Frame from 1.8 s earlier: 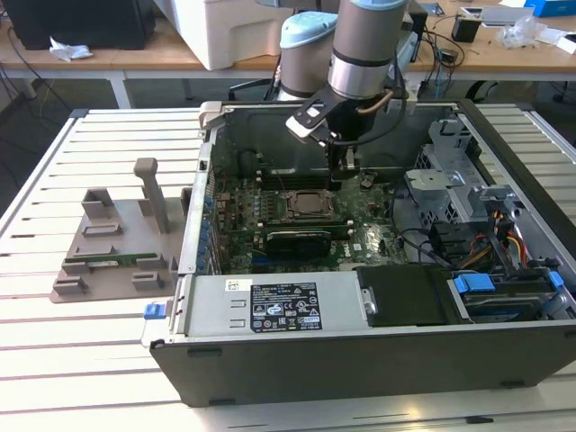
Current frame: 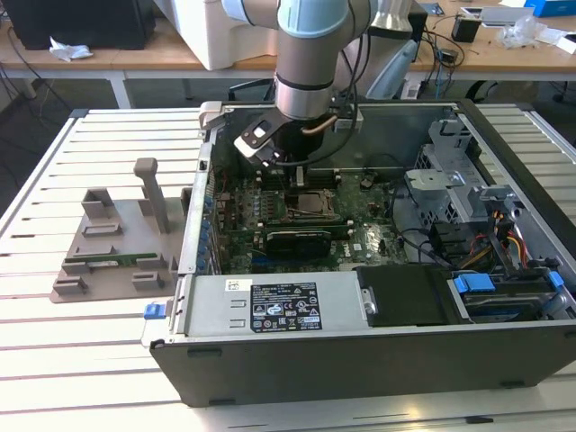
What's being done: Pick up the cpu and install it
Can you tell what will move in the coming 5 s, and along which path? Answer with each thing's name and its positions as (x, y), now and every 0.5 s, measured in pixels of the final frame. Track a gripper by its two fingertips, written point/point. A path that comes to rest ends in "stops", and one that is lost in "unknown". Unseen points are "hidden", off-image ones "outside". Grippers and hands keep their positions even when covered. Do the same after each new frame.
gripper: (290, 202)/(290, 202) (290, 203)/(290, 203) (299, 201)/(299, 201) (316, 201)/(316, 201) (332, 200)/(332, 200) (344, 200)/(344, 199) (345, 193)/(345, 192) (339, 191)/(339, 191) (331, 190)/(331, 190) (332, 181)/(332, 181) (333, 173)/(333, 173)

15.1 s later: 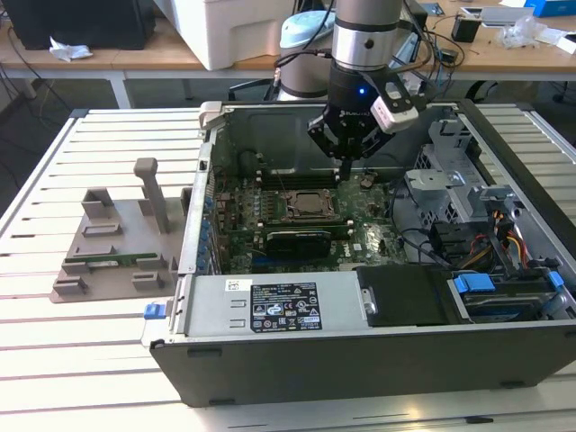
gripper: (343, 177)/(343, 177) (344, 177)/(344, 177) (343, 173)/(343, 173) (342, 170)/(342, 170) (340, 170)/(339, 170) (341, 163)/(340, 163) (341, 162)/(340, 162) (338, 162)/(337, 162) (331, 163)/(331, 163) (326, 163)/(325, 163) (319, 163)/(318, 163)

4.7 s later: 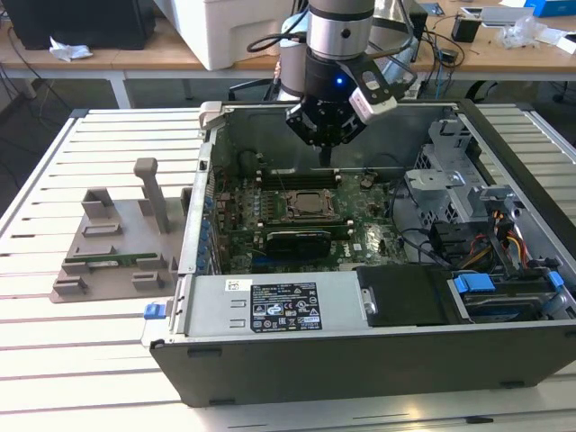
metal CPU socket lever: (282, 183) (282, 183) (282, 183) (282, 183) (282, 183) (282, 182) (284, 181) (296, 182) (303, 183) stops
gripper: (324, 163)/(323, 163) (313, 163)/(312, 163) (295, 162)/(295, 162) (277, 161)/(277, 161) (265, 161)/(265, 161) (267, 164)/(266, 164) (273, 163)/(273, 163) (284, 163)/(284, 163) (290, 163)/(289, 163) stops

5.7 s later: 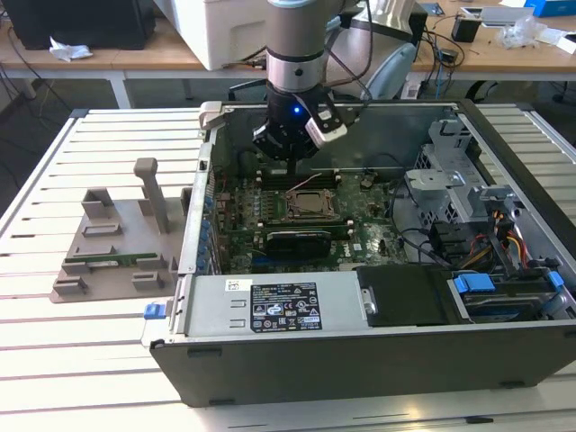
gripper: (290, 170)/(289, 170) (291, 182)/(291, 182) (296, 184)/(296, 184) (301, 185)/(300, 185) (308, 187)/(308, 187) (310, 187)/(310, 187) (310, 187)/(309, 187) (310, 183)/(310, 183) (311, 183)/(311, 183) (313, 193)/(312, 193) (314, 197)/(314, 197)

